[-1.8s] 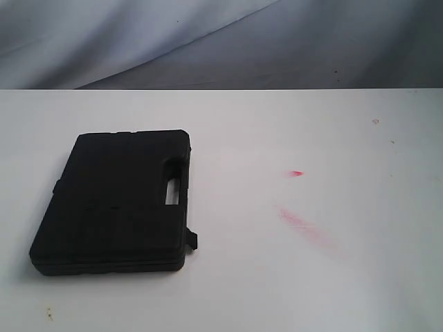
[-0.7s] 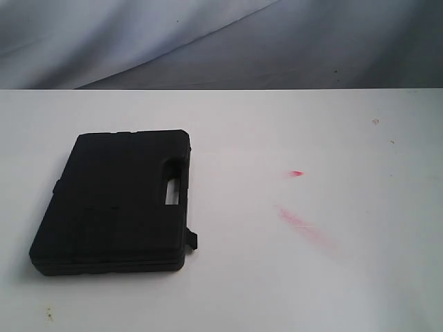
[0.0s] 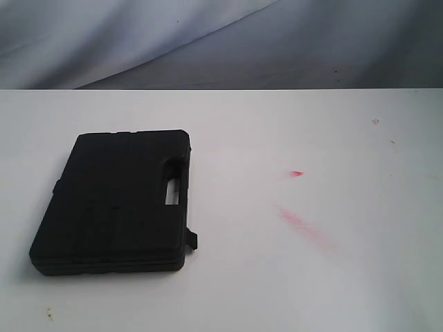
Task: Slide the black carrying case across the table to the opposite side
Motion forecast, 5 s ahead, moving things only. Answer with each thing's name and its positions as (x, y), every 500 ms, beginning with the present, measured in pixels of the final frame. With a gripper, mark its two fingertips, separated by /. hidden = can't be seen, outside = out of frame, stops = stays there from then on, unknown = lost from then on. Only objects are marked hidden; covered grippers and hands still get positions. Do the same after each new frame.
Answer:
robot's left gripper: outside outside outside (64, 186)/(64, 186) (160, 178)/(160, 178) (187, 180)/(187, 180) (186, 158)/(186, 158) (192, 179)/(193, 179) (191, 175)/(192, 175) (177, 175)/(204, 174) (180, 182)/(206, 182)

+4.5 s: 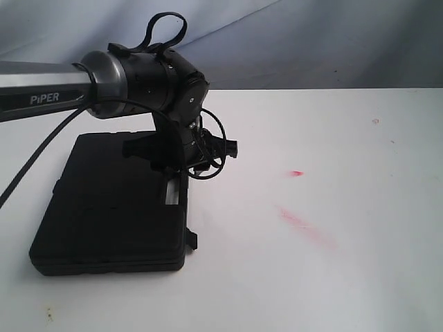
black carrying case: (115, 203) (115, 203) (115, 203) (115, 203) (139, 203) (169, 203) (183, 203) (183, 203) (187, 203) (192, 203) (192, 203)
robot's left gripper: (177, 175)/(204, 174) (180, 182)/(206, 182) (180, 189)/(206, 188) (187, 193)/(196, 192) (201, 196)/(210, 195) (243, 198)/(252, 197) (251, 196)/(260, 195) (251, 196)/(260, 195) (255, 196)/(265, 195) (259, 195)/(268, 193) (255, 193)/(271, 192)

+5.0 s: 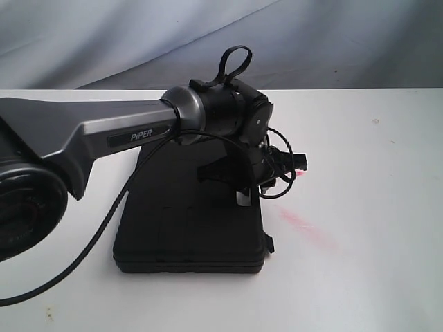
robot's left gripper: (255, 193)/(271, 192) (250, 190)/(268, 188) (231, 122)/(235, 124) (233, 94)/(233, 94) (133, 68)/(133, 68) (96, 105)/(96, 105) outside outside outside outside outside

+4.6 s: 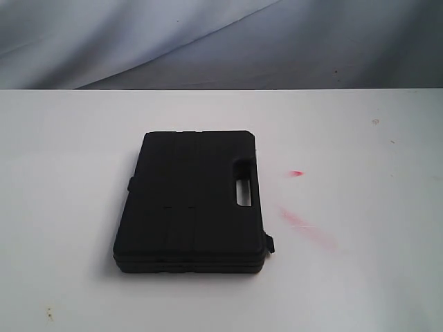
robot's right gripper: outside outside outside outside outside outside outside outside outside (400, 111)/(400, 111) (321, 139)/(321, 139)

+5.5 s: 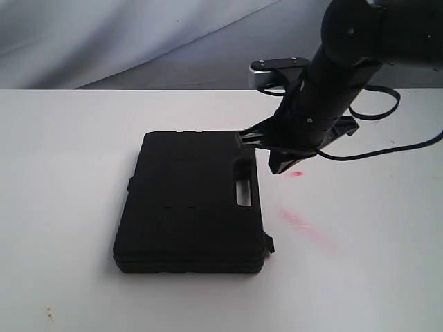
black carrying case: (192, 203) (192, 203) (192, 203) (192, 203) (195, 204) (223, 207) (275, 209) (311, 209) (332, 209) (335, 209) (340, 208)
robot's right gripper: (272, 170)/(272, 170) (250, 171)/(262, 170) (240, 188)/(261, 188) (241, 195)/(259, 195) (245, 194)/(256, 194) (271, 189)/(281, 188) (321, 199)/(332, 198) (358, 202)/(370, 202) (378, 203)/(389, 202) (384, 203)/(396, 203) (386, 202)/(398, 202)

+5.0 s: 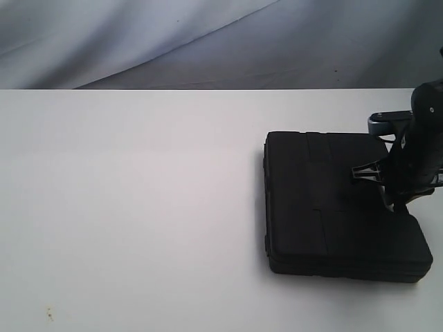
robot's right gripper: (387, 202)/(398, 202) (389, 202)/(400, 202) (382, 200)/(400, 199) (385, 164)/(405, 163) outside outside outside outside outside outside outside

